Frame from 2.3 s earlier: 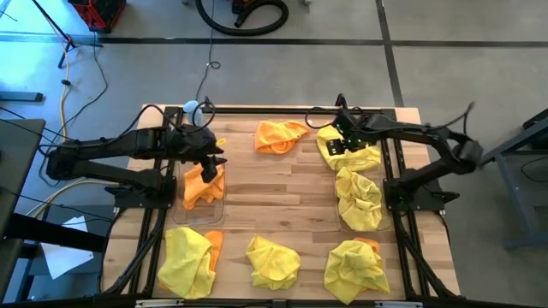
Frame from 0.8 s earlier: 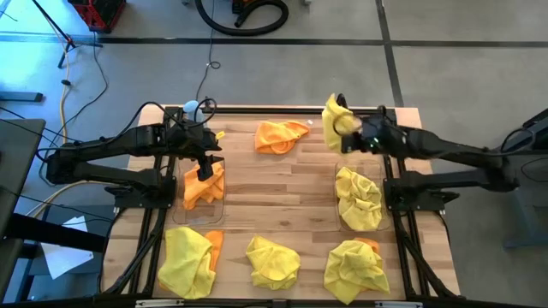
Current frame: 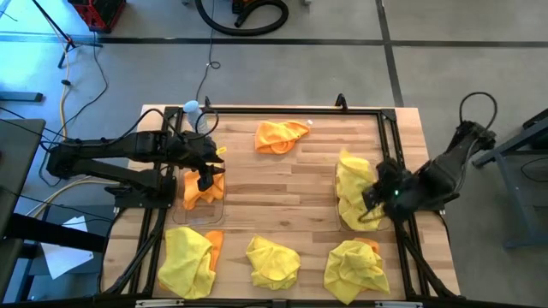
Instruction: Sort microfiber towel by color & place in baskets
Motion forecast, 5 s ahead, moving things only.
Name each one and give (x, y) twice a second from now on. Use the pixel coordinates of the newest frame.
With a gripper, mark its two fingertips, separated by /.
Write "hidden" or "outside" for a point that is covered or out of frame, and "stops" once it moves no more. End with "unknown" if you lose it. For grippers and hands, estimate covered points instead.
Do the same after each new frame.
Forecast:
yellow microfiber towel: (355, 180) (357, 202) stops
robot's left gripper: (223, 163)/(225, 171) (226, 169)/(228, 177) (228, 171)/(230, 179) (228, 171)/(230, 179) (228, 171)/(230, 179) (228, 171)/(230, 179) (228, 171)/(230, 178) (234, 173)/(237, 180) (264, 174)/(266, 181) (287, 133)/(290, 140) (280, 126)/(284, 131)
robot's right gripper: (368, 189)/(368, 189) (371, 215)/(371, 215) (359, 214)/(360, 214) (359, 217)/(366, 215) (352, 200)/(359, 199) (351, 204)/(358, 204) (351, 195)/(358, 192) (354, 214)/(355, 213) (349, 216)/(349, 216) (339, 192)/(339, 192) (340, 184)/(340, 184)

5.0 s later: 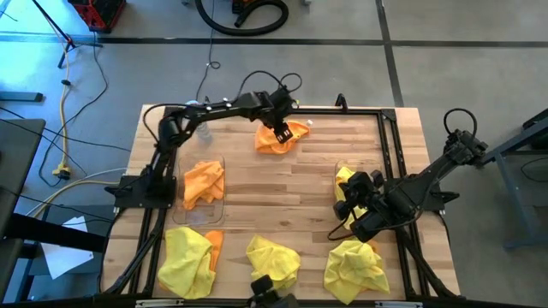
orange microfiber towel: (279, 136) (276, 137) (269, 139) (273, 146) (249, 159) (219, 180) (203, 192) stops
robot's left gripper: (280, 126)/(284, 131) (271, 138)/(273, 142) (267, 138)/(267, 138) (275, 140)/(275, 140) (239, 154)/(239, 154) (212, 176)/(212, 176) (207, 198)/(207, 198) (208, 198)/(209, 199) (204, 194)/(207, 201) (203, 192)/(207, 199) (211, 194)/(213, 201)
robot's right gripper: (340, 184)/(340, 184) (342, 182)/(342, 182) (340, 194)/(340, 194) (337, 206)/(337, 206) (333, 206)/(333, 206) (329, 201)/(329, 201) (327, 193)/(327, 193) (325, 185)/(325, 185) stops

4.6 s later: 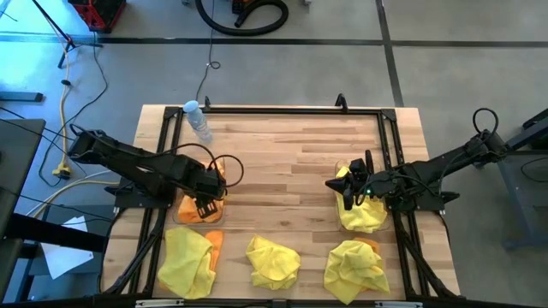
yellow microfiber towel: (355, 270) (355, 270) (355, 270) (355, 270) (355, 270) (355, 270) (354, 271) (354, 271) (351, 270) (340, 257) (323, 211)
robot's left gripper: (205, 192)/(208, 199) (215, 194)/(218, 201) (229, 198)/(231, 205) (239, 214)/(240, 219) (221, 209)/(221, 212) (204, 201)/(203, 204) (205, 197)/(204, 200) stops
robot's right gripper: (325, 183)/(325, 183) (325, 183)/(325, 183) (326, 182)/(326, 182) (325, 188)/(325, 188) (336, 208)/(336, 208) (360, 246)/(362, 246) (366, 264)/(379, 259) (356, 271)/(370, 264) (361, 273)/(362, 273) (346, 256)/(346, 256) (324, 213)/(324, 212)

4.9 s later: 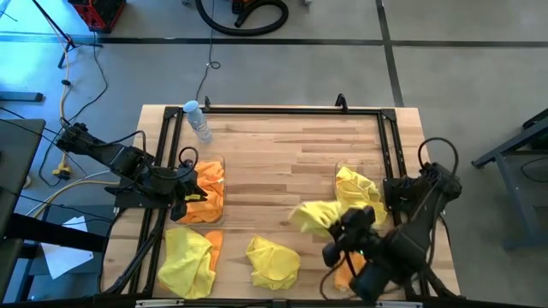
yellow microfiber towel: (322, 219) (331, 185) (352, 169) (369, 169) (374, 163) (361, 180) (359, 182) (359, 184) stops
robot's left gripper: (207, 196)/(207, 199) (207, 197)/(207, 200) (208, 194)/(208, 197) (211, 184)/(211, 187) stops
robot's right gripper: (325, 221)/(325, 221) (333, 183)/(333, 183) (364, 167)/(364, 167) (390, 163)/(390, 163) (395, 159)/(395, 159) (362, 209)/(362, 209) (368, 175)/(368, 175) (359, 194)/(359, 194) (357, 194)/(362, 192) (352, 175)/(362, 172) (349, 186)/(359, 184)

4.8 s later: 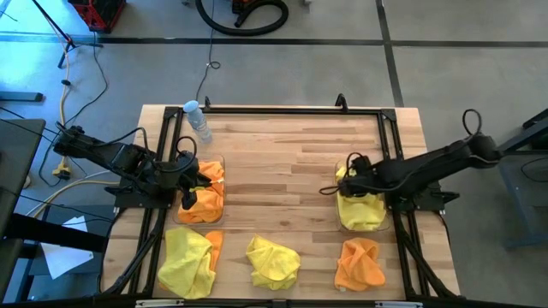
yellow microfiber towel: (273, 263) (273, 263) (273, 263) (273, 263) (273, 263) (273, 263) (276, 258) (283, 246) (289, 234) (327, 206) (362, 192)
robot's right gripper: (348, 182)/(359, 180) (354, 185)/(364, 181) (353, 176)/(364, 174) (347, 223)/(358, 223) (352, 263)/(364, 261) (306, 269)/(315, 264) (279, 262)/(282, 251) (289, 257)/(290, 255) (304, 233)/(304, 232) (340, 206)/(340, 206) (378, 193)/(378, 193)

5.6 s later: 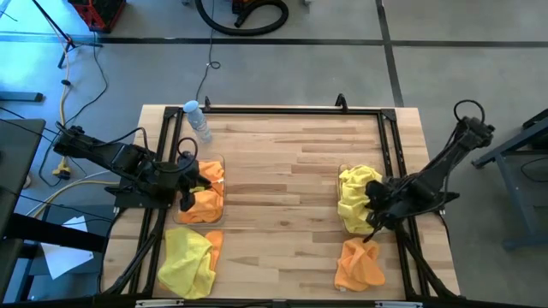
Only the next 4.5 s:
yellow microfiber towel: (360, 203) (367, 207) stops
robot's right gripper: (366, 205)/(366, 205) (371, 206)/(372, 203) (382, 199)/(384, 189) (371, 199)/(372, 191) (367, 206)/(368, 202) (371, 204)/(371, 202) (372, 200)/(372, 200) (366, 205)/(366, 204) (364, 213)/(369, 206) (360, 204)/(365, 199)

